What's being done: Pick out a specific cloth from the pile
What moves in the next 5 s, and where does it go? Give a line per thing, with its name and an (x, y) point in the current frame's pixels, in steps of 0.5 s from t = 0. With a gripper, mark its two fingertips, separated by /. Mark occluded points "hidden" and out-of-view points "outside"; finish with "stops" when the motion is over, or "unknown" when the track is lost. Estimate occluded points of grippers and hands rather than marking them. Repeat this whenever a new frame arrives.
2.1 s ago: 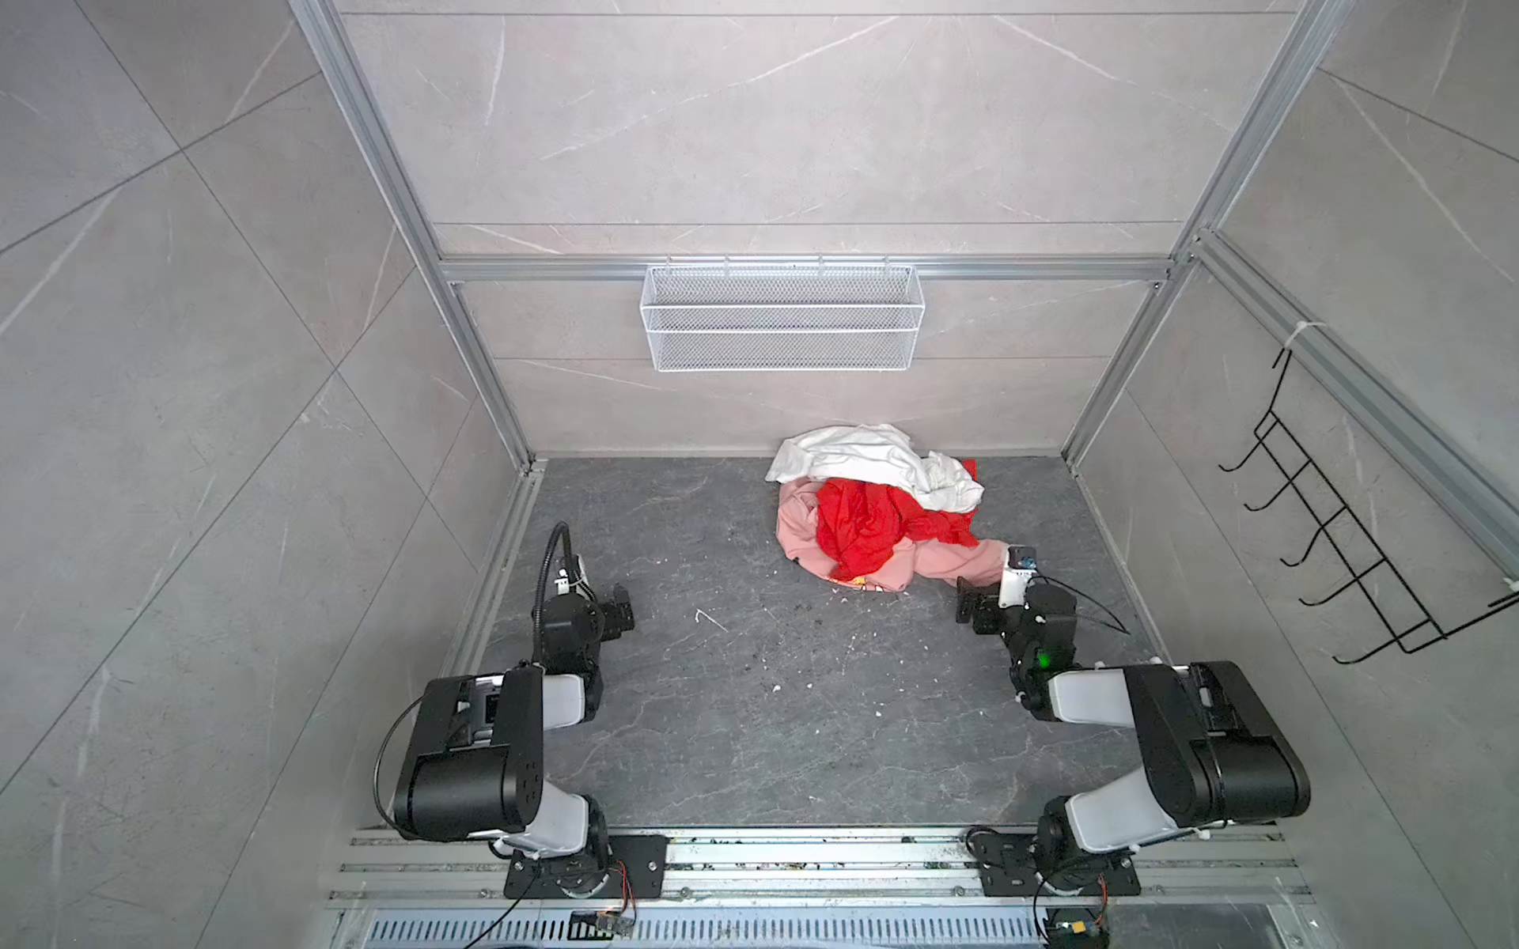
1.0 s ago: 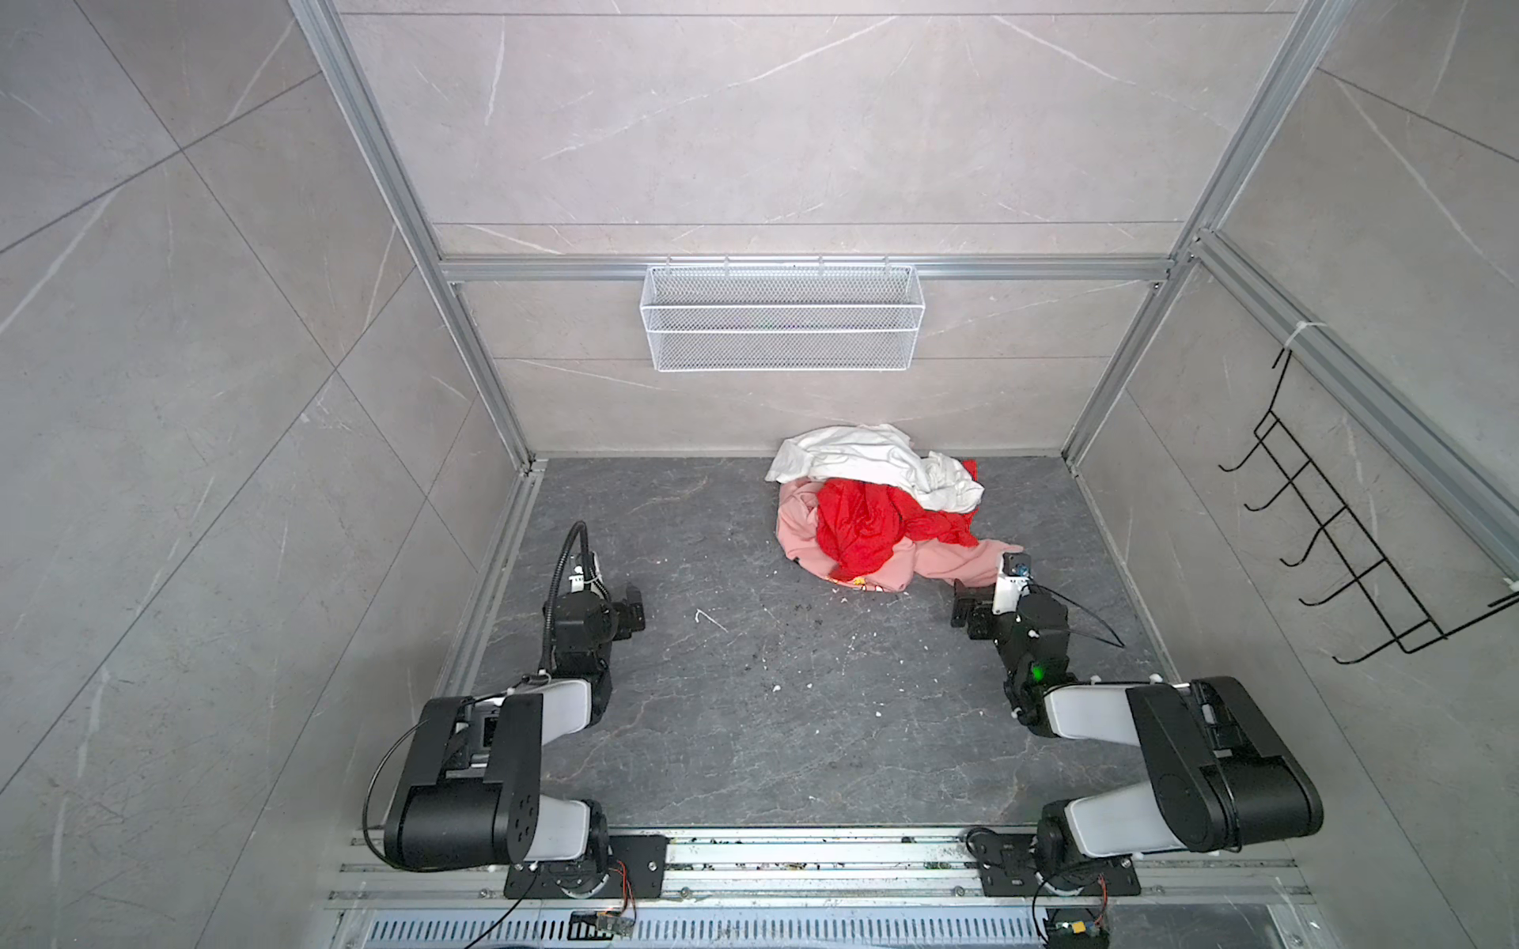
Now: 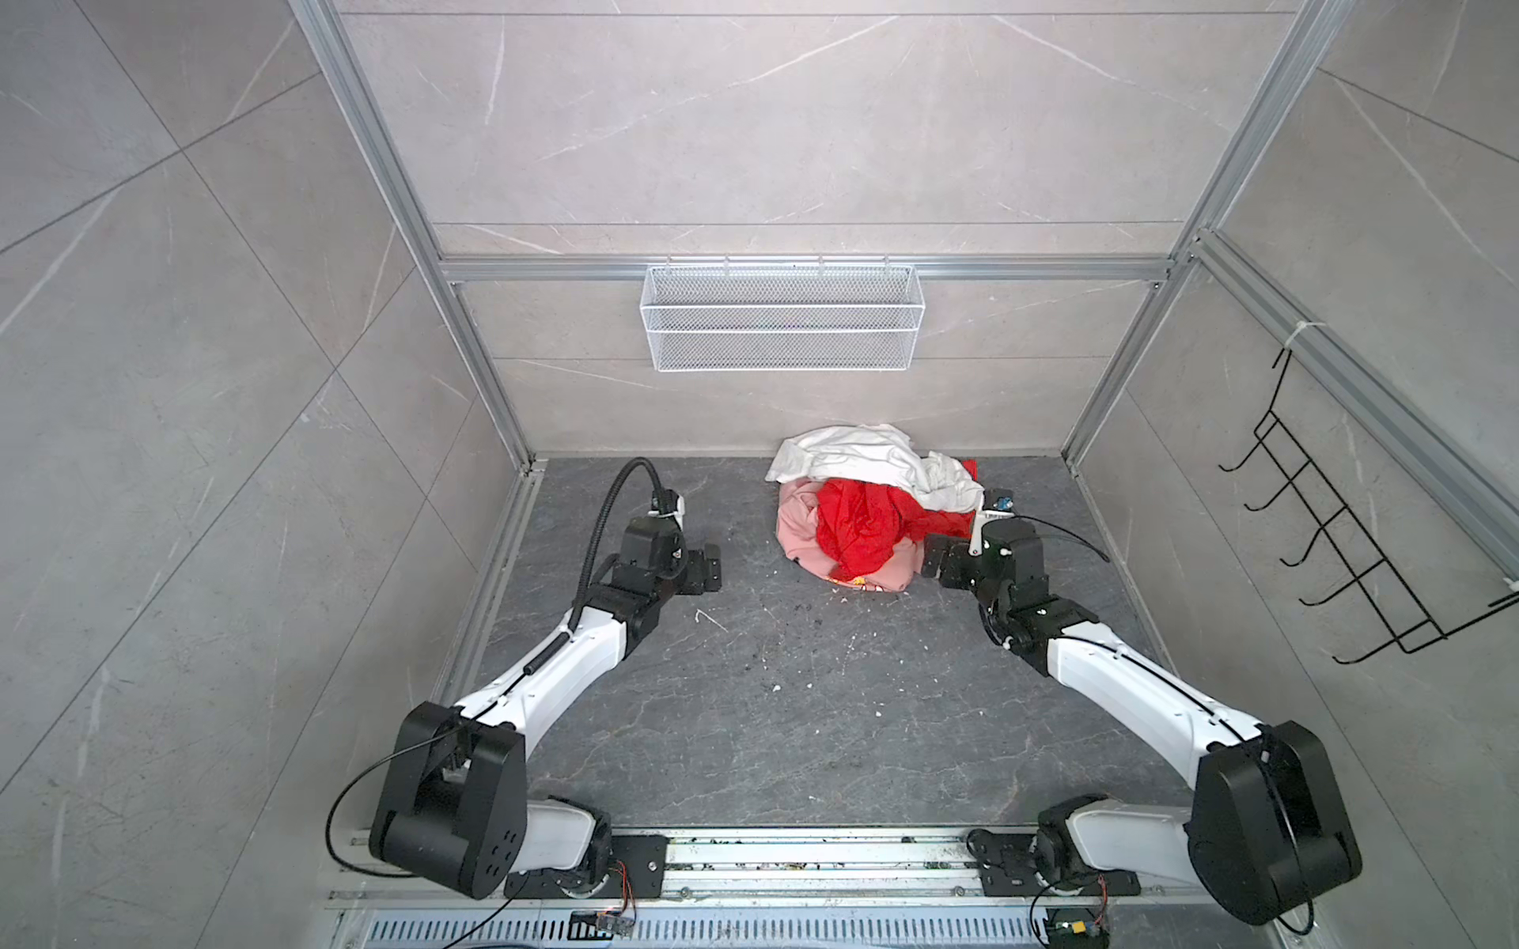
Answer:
robot's left gripper: (661, 553)/(716, 553) (724, 556)/(764, 553) (783, 542)/(814, 539) (821, 535)/(845, 533) (831, 531)/(854, 529) (839, 535)/(856, 532) (849, 534)/(851, 533) (852, 529)/(853, 528) (859, 516)/(860, 515) (865, 502)/(866, 502) (874, 472)/(875, 472)
robot's right gripper: (927, 537)/(985, 544) (898, 530)/(950, 536) (886, 534)/(937, 540) (886, 535)/(937, 541) (889, 536)/(940, 541) (892, 535)/(943, 541) stops

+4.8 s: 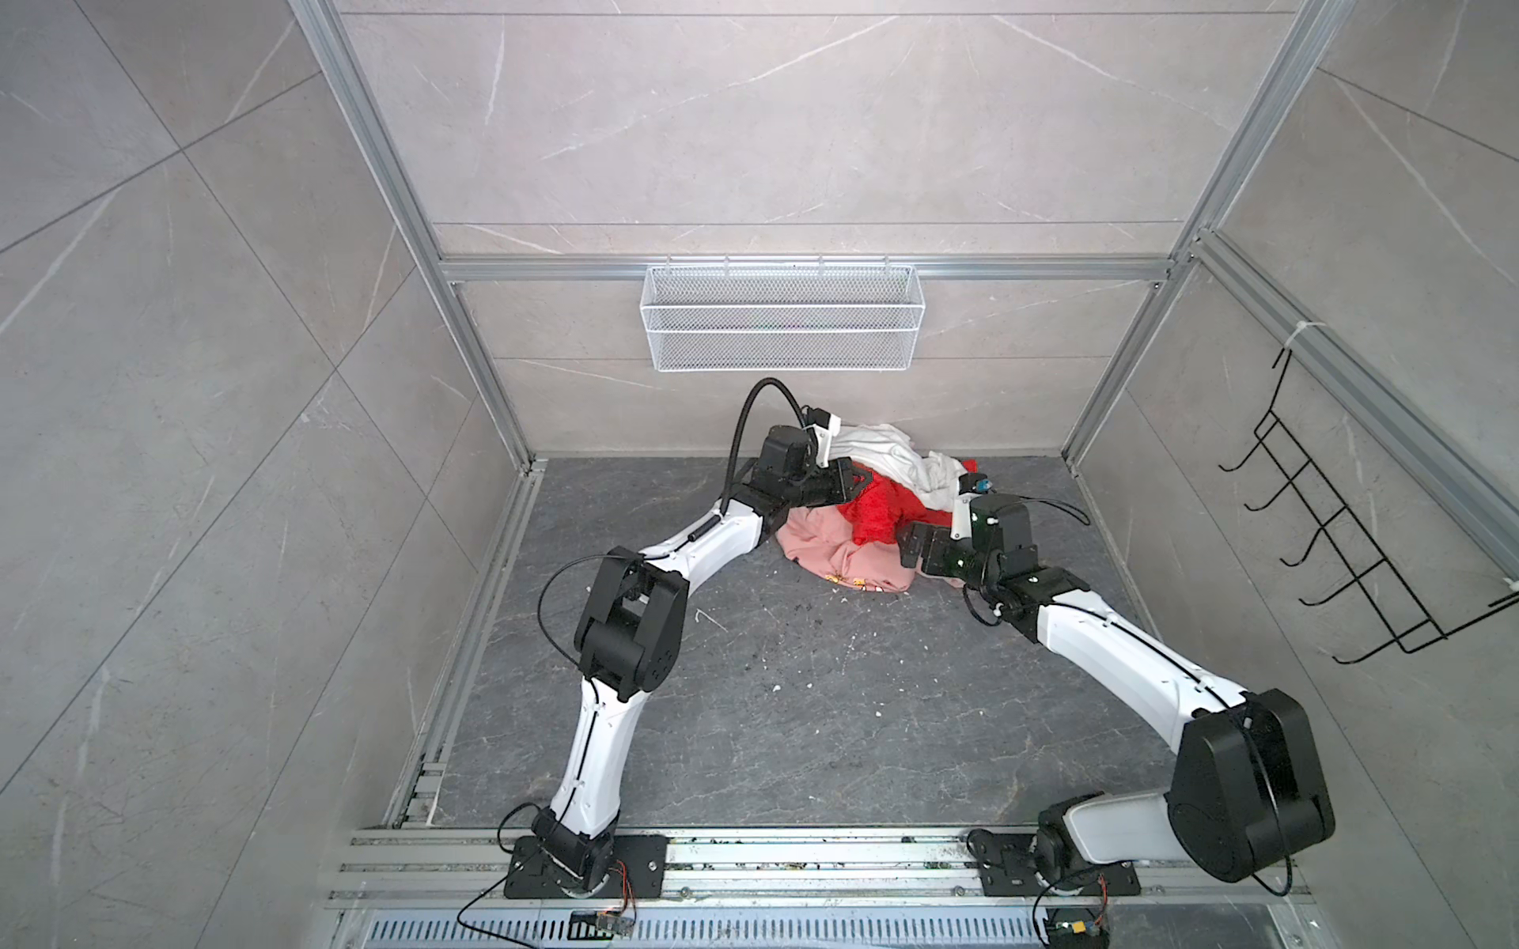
red cloth: (890, 505) (892, 503) (895, 501) (895, 501) (895, 501) (904, 493) (905, 487) (906, 473) (897, 472) stops
robot's left gripper: (872, 478)/(873, 478) (877, 464)/(878, 464) (881, 449)/(882, 449) (881, 449)/(883, 449) (882, 448)/(883, 448) (895, 428)/(896, 428) (895, 423)/(896, 423) (898, 402)/(899, 403) (901, 365)/(902, 365) (903, 335)/(904, 336) (903, 319)/(904, 320)
robot's right gripper: (898, 533)/(951, 539) (900, 531)/(953, 538) (901, 531)/(954, 538) (903, 530)/(956, 537) (906, 528)/(960, 535) (911, 527)/(965, 534) (921, 516)/(976, 523) (928, 512)/(984, 517) (930, 509)/(988, 513) (933, 507)/(991, 511) (941, 503)/(1001, 506)

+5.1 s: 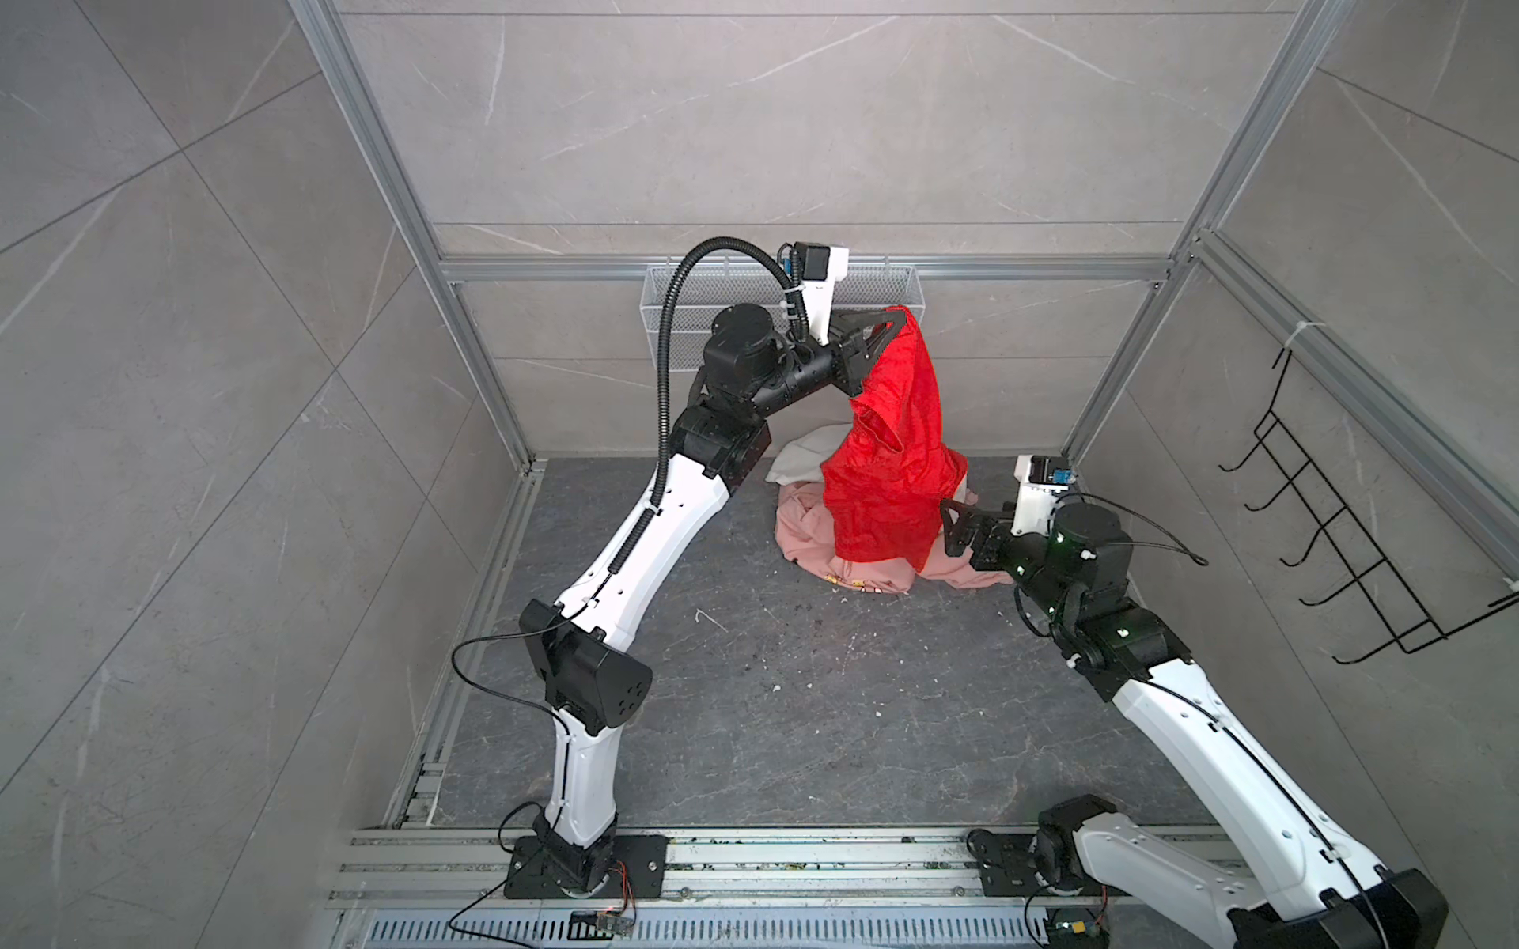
red cloth: (892, 463) (892, 467) (881, 484) (850, 544) (856, 520) (845, 534) (843, 532) (833, 550) (833, 573) (830, 597) (832, 613)
robot's left gripper: (903, 316)/(904, 316) (911, 324)/(913, 325) (897, 330)/(898, 331) (883, 367)/(884, 369) (878, 377)/(880, 378) (879, 379)/(880, 380) (879, 380)/(880, 381) (865, 402)/(866, 403) (831, 430)/(832, 432) (789, 458)/(790, 460) (768, 513)/(769, 515)
robot's right gripper: (943, 502)/(1003, 505) (954, 501)/(1016, 495) (946, 520)/(1006, 497) (919, 552)/(959, 512) (896, 571)/(924, 531) (877, 573)/(908, 537) (862, 570)/(880, 546) (855, 572)/(856, 570) (854, 591)/(855, 588) (864, 604)/(864, 602) (883, 609)/(884, 607)

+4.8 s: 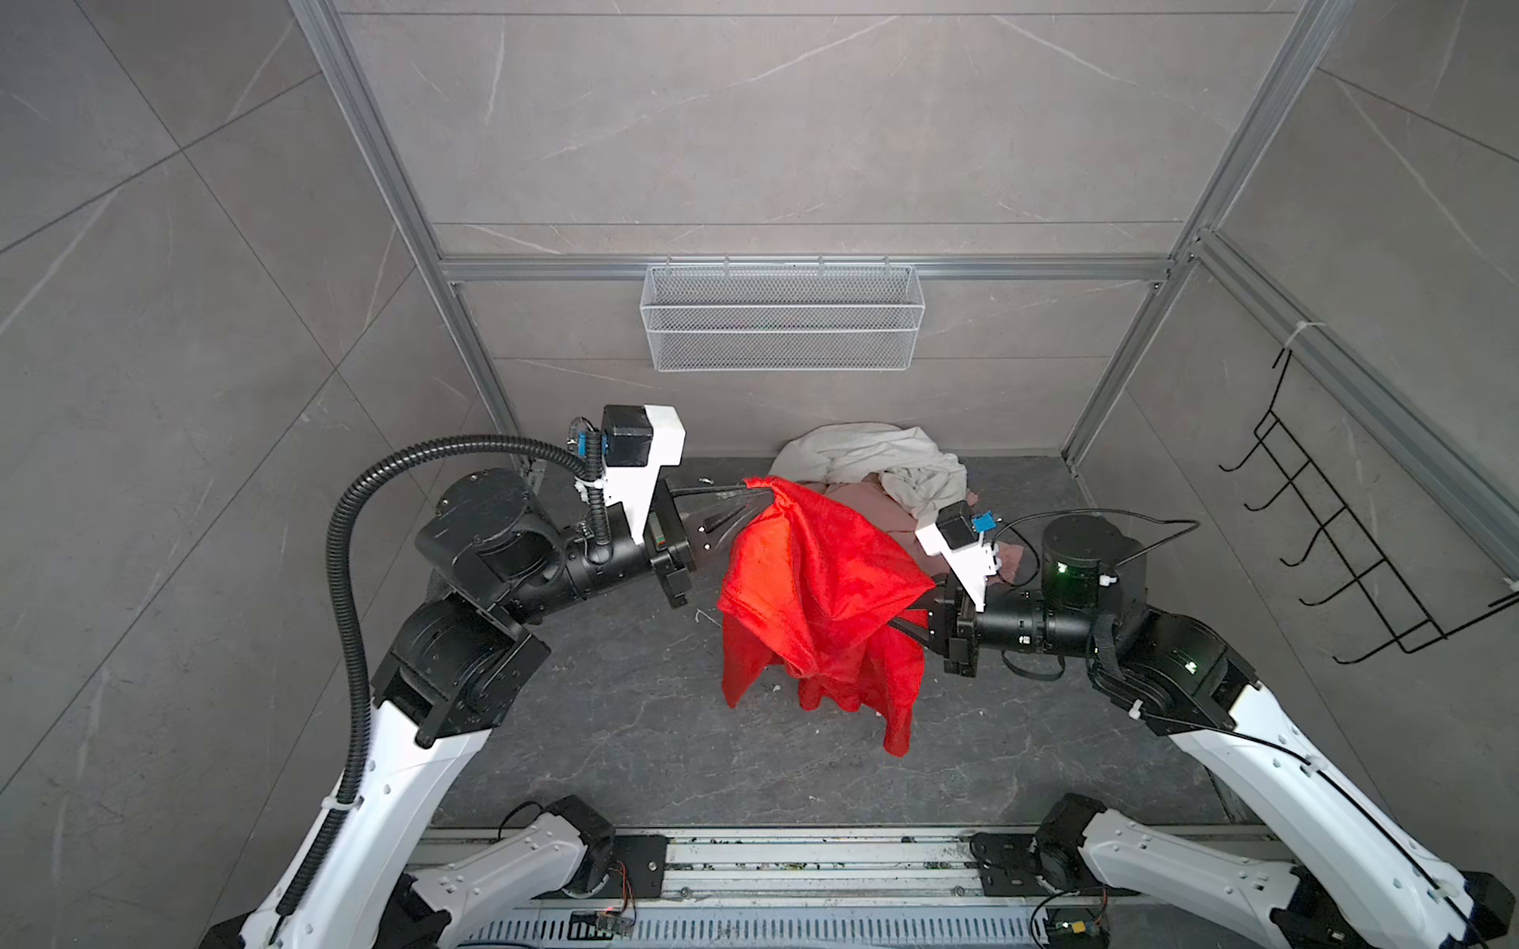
red cloth: (826, 605) (842, 625) (815, 636) (799, 651) (799, 662) (801, 670) (800, 681) stops
robot's left gripper: (771, 492)/(772, 494) (777, 538)/(778, 539) (741, 568)/(742, 568) (727, 604)/(728, 605) (731, 623)/(733, 624) (734, 637)/(735, 637) (731, 664)/(733, 664) (729, 673)/(730, 673) (728, 684)/(729, 684) (701, 667)/(736, 666) (622, 614)/(687, 612)
robot's right gripper: (873, 609)/(873, 606) (889, 612)/(891, 609) (856, 628)/(857, 627) (834, 643)/(835, 642) (834, 651)/(835, 649) (840, 664)/(842, 663) (850, 675)/(851, 674) (859, 675)/(861, 674) (865, 685)/(867, 684) (860, 681)/(893, 667) (901, 613)/(963, 595)

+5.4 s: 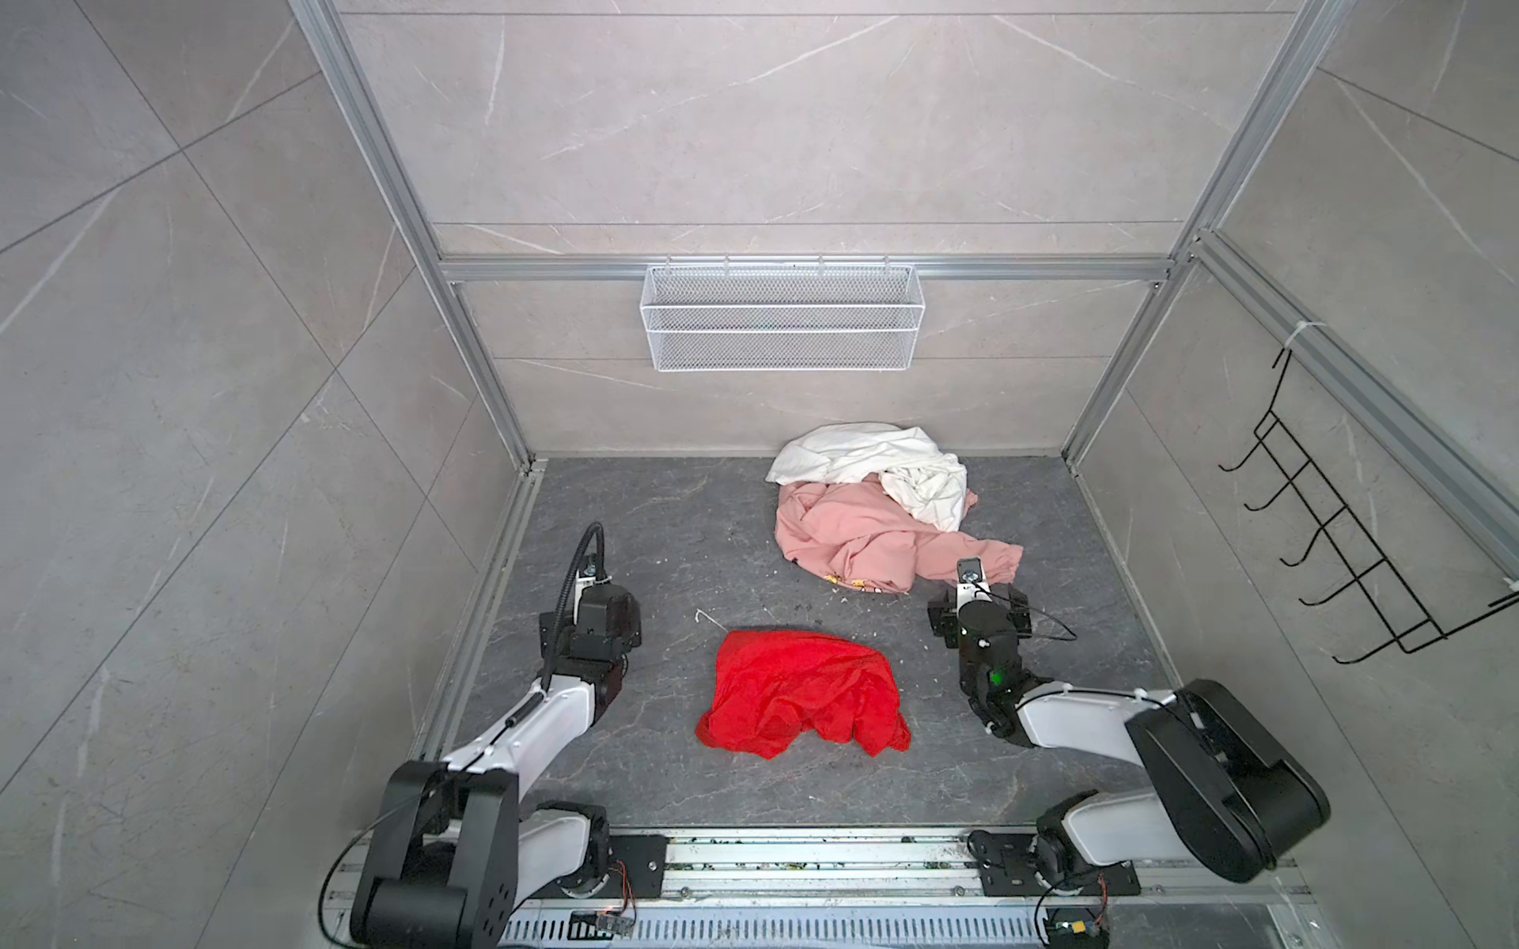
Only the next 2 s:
robot's right gripper: (947, 591)/(1007, 587) (977, 574)/(1032, 579) stops

